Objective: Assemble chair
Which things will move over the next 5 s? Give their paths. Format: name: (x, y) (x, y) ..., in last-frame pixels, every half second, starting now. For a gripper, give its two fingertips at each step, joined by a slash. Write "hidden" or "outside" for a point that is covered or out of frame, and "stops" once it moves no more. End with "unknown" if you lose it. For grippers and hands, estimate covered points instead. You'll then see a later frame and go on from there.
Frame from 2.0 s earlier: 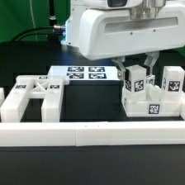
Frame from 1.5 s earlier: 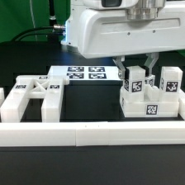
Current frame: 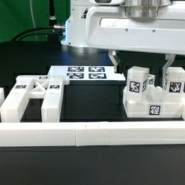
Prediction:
white chair seat: (152, 103) (153, 103) (153, 103) (152, 103) (152, 104) (151, 104) (150, 104) (147, 104) stops
white chair leg: (138, 85) (138, 85) (138, 85) (138, 85) (136, 85) (135, 86) (133, 86) (130, 85) stops
white chair leg: (174, 85) (175, 85) (175, 85) (174, 85) (173, 86) (173, 87) (172, 88) (168, 88) stops
gripper: (123, 73)/(158, 76) (121, 75)/(156, 74) (123, 77)/(152, 72) (124, 78)/(146, 71) (129, 76)/(141, 73) (129, 74)/(145, 74) (126, 73)/(142, 75) (120, 71)/(145, 75) (109, 61)/(146, 63) (109, 62)/(146, 64) (113, 72)/(147, 73)

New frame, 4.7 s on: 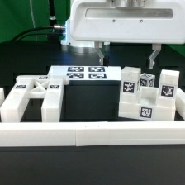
white chair seat: (147, 104) (147, 104) (147, 104) (147, 104) (144, 104) (142, 100) (139, 90) (134, 82) (133, 82) (128, 83) (125, 80)
white chair leg: (130, 85) (130, 85) (130, 85) (130, 85) (127, 85) (125, 82) (120, 70) (115, 67) (115, 80) (110, 90) (106, 94)
white chair leg: (168, 88) (168, 88) (168, 88) (168, 88) (165, 88) (163, 83) (161, 71) (157, 66) (156, 79) (149, 91) (142, 96)
gripper: (109, 66)/(144, 67) (116, 74)/(150, 76) (117, 76)/(150, 78) (116, 89)/(148, 92) (120, 94)/(139, 96) (123, 94)/(135, 95) (114, 73)/(126, 73) (108, 71)/(120, 72) (110, 65)/(123, 65) (104, 63)/(116, 63) (102, 62)/(113, 62)

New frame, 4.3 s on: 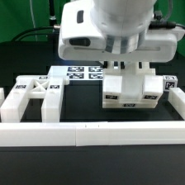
white chair seat: (129, 84) (126, 81) (123, 78) (122, 77) stops
white chair leg: (112, 88) (108, 93) (103, 97) stops
white chair leg: (152, 88) (145, 94) (137, 99) stops
white chair backrest: (35, 98) (35, 98) (35, 98) (35, 98) (35, 98) (35, 98) (35, 98) (35, 98) (35, 98) (35, 98) (36, 93)
gripper: (107, 65)/(119, 65) (101, 61)/(113, 61) (94, 63)/(117, 64) (86, 60)/(119, 61) (86, 58)/(119, 59) (70, 72)/(105, 68) (55, 79)/(92, 77) (37, 92)/(72, 90) (34, 103)/(69, 102) (36, 109)/(71, 108) (46, 109)/(61, 108)

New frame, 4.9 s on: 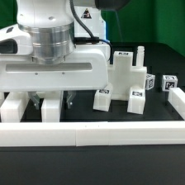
white chair backrest: (35, 98) (43, 74) (51, 50) (56, 38) (71, 32) (96, 28) (110, 29) (117, 31) (123, 36) (124, 37) (124, 38)
gripper: (41, 109)/(65, 108) (48, 108)/(63, 108) (58, 67)/(74, 66) (67, 45)/(83, 44) (74, 37)/(89, 37) (114, 32)/(129, 33) (120, 32)/(135, 32) (125, 36)/(141, 36) (133, 42)/(148, 42) (134, 43)/(149, 43) (134, 43)/(149, 43)

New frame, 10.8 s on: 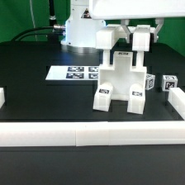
white chair seat: (122, 76) (122, 76) (122, 76) (121, 76) (121, 76) (120, 77) (126, 82) (139, 89) (140, 88) (140, 86) (140, 85)
white chair leg: (103, 97) (103, 97) (103, 96) (102, 96) (102, 96) (102, 98) (107, 105) (118, 114) (119, 112) (118, 107) (117, 103)
white chair leg: (137, 99) (137, 99) (136, 99) (136, 98) (135, 98) (136, 99) (144, 108) (158, 117) (160, 116) (159, 111) (157, 107)
white chair backrest: (125, 36) (123, 37) (123, 40) (122, 42) (122, 47) (121, 58) (128, 66) (141, 73) (143, 72) (143, 67) (141, 64)
gripper: (135, 42)/(149, 42) (133, 43)/(148, 42) (136, 43)/(151, 43) (136, 45)/(151, 45) (133, 55)/(147, 54) (129, 68)/(143, 68) (138, 74)/(153, 74) (153, 82)/(171, 83) (155, 83)/(173, 84) (145, 83)/(183, 84) (145, 76)/outside

